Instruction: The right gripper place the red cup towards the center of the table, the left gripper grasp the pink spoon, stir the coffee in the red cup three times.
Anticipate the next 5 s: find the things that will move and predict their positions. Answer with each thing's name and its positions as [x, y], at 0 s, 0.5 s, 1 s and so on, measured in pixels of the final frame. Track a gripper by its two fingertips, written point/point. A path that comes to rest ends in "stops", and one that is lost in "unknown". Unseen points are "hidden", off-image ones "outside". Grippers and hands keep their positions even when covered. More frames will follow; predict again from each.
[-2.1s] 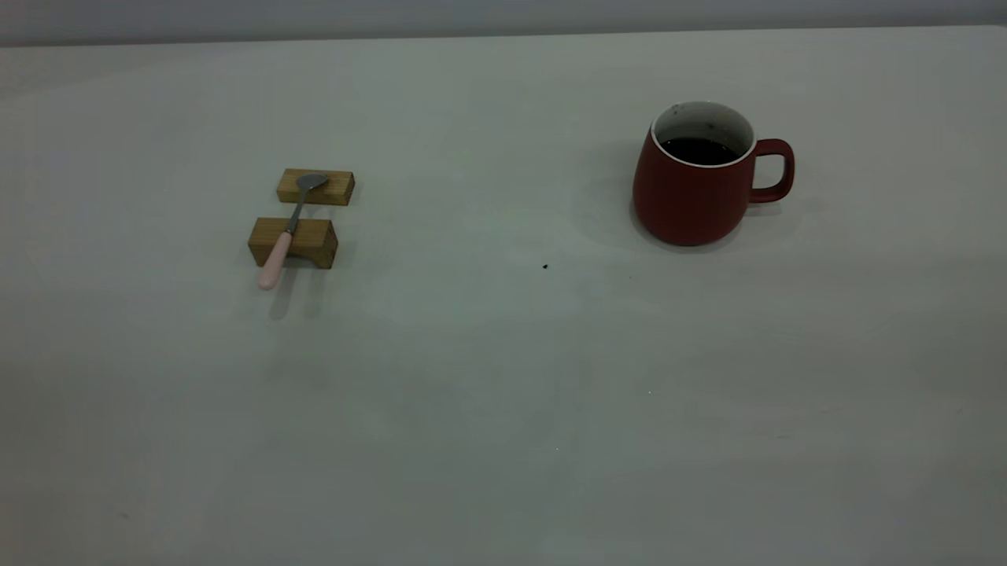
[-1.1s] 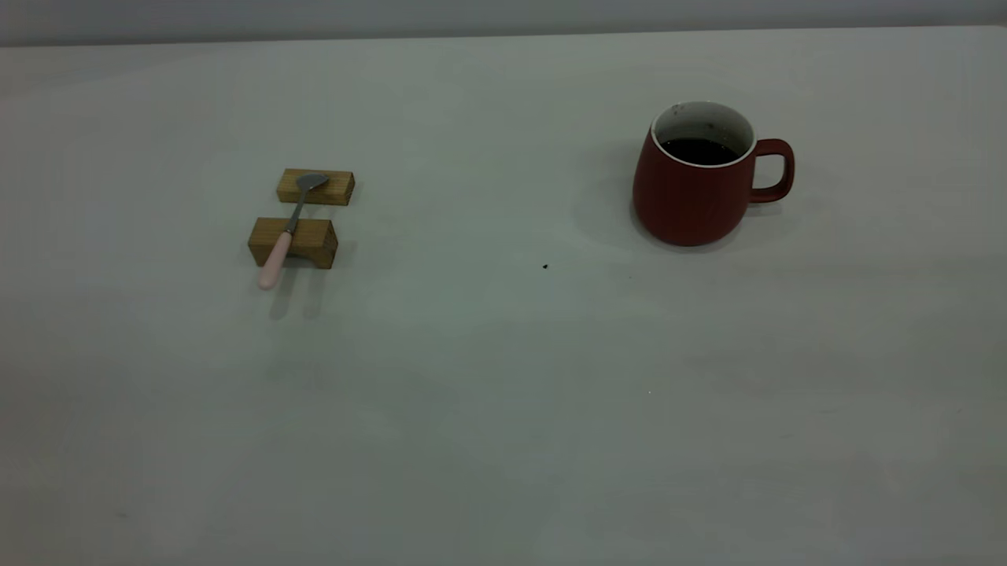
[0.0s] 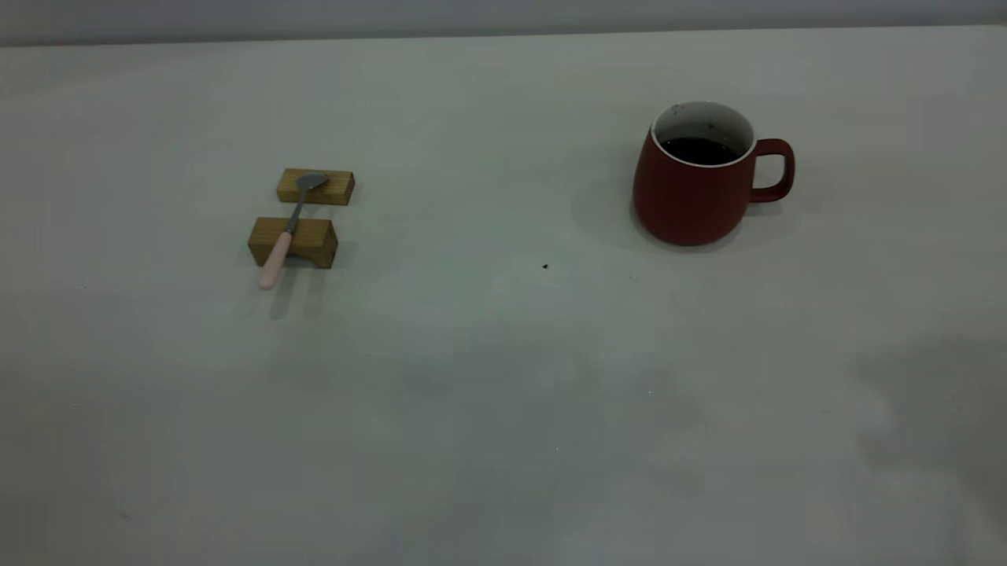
red cup: [702, 173] [702, 173] [702, 173] [696, 172] [643, 180] [539, 197] [499, 203] stops
robot's right gripper: outside [864, 75]/[889, 30] [805, 118]/[803, 72] [788, 176]/[787, 135] [706, 203]/[704, 163] [573, 222]/[573, 180] [594, 218]/[592, 179] [609, 2]/[630, 8] outside outside outside

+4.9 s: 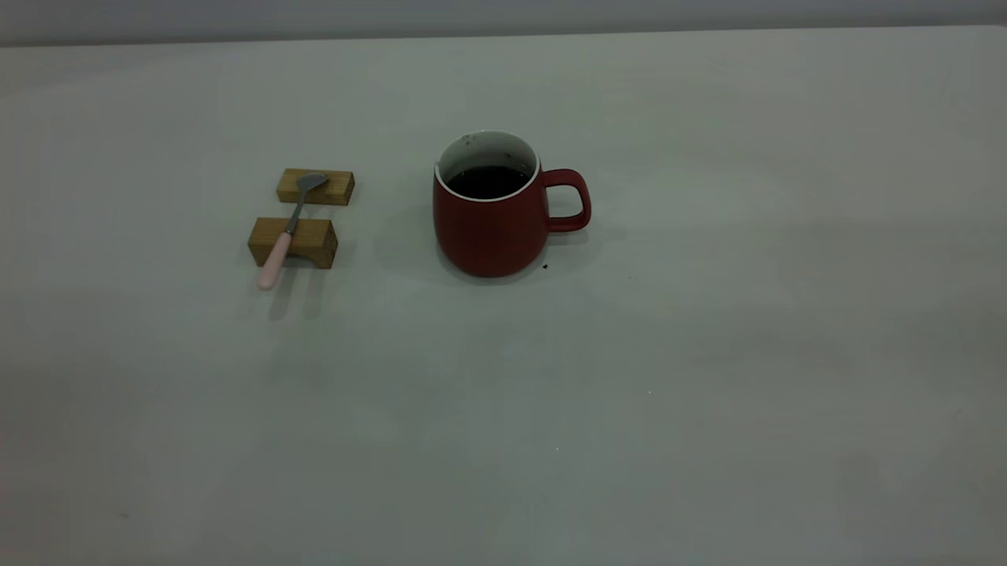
pink-handled spoon: [291, 231] [291, 231] [291, 231] [291, 231] [291, 231] [291, 231] [291, 231] [291, 231] [290, 231] [291, 218] [302, 173]
robot's left gripper: outside outside outside outside outside outside [31, 178]/[120, 169] [204, 228]/[277, 225] [226, 268]/[296, 263] [261, 281]/[309, 278] [281, 233]/[298, 230]

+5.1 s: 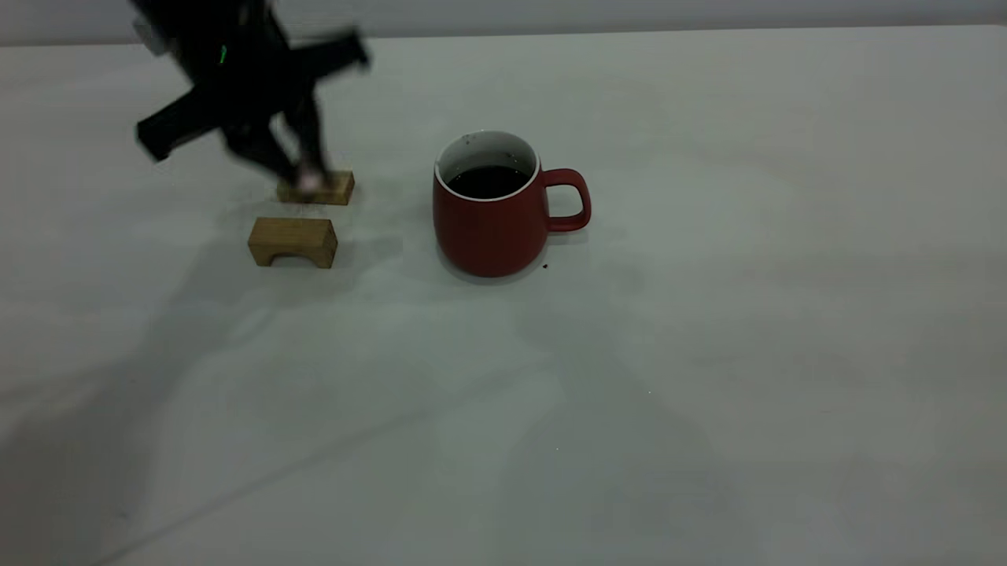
pink-handled spoon: [305, 162] [470, 14] [505, 6] [518, 62] [519, 133] [503, 126] [533, 146] [498, 150] [535, 146] [515, 153] [494, 160]
robot's left gripper: [314, 194]/[330, 186] outside outside [571, 0]/outside [573, 101]/[566, 93] [552, 73]/[545, 66] [584, 125]/[579, 118] [543, 98]/[537, 92] [593, 110]/[588, 102] [536, 113]/[532, 106] [538, 124]/[535, 116]

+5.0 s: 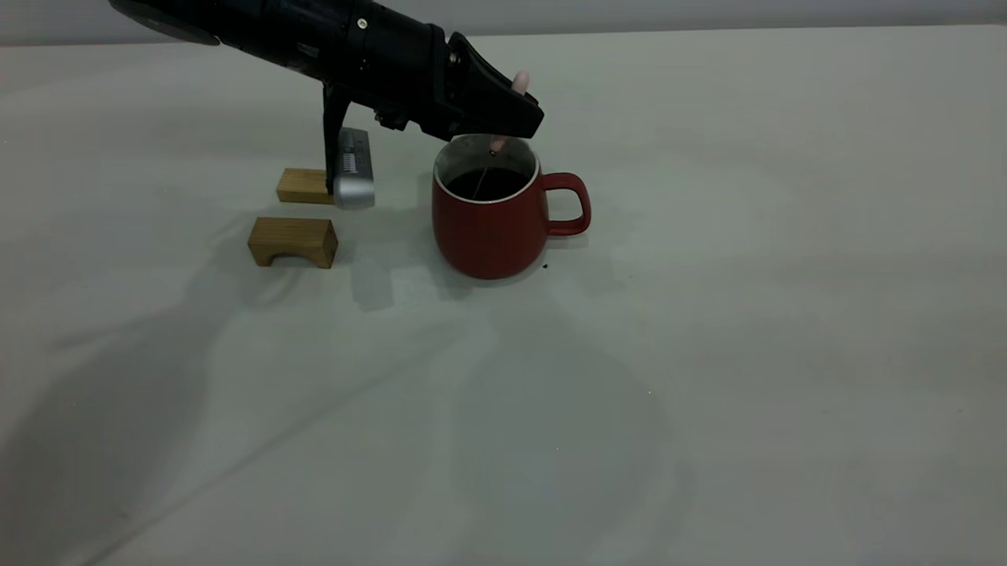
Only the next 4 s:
pink-handled spoon: [493, 160] [519, 167] stops
robot's left gripper: [539, 126]/[535, 118] [530, 135]/[536, 88] [396, 81]/[452, 40] outside outside outside outside outside outside

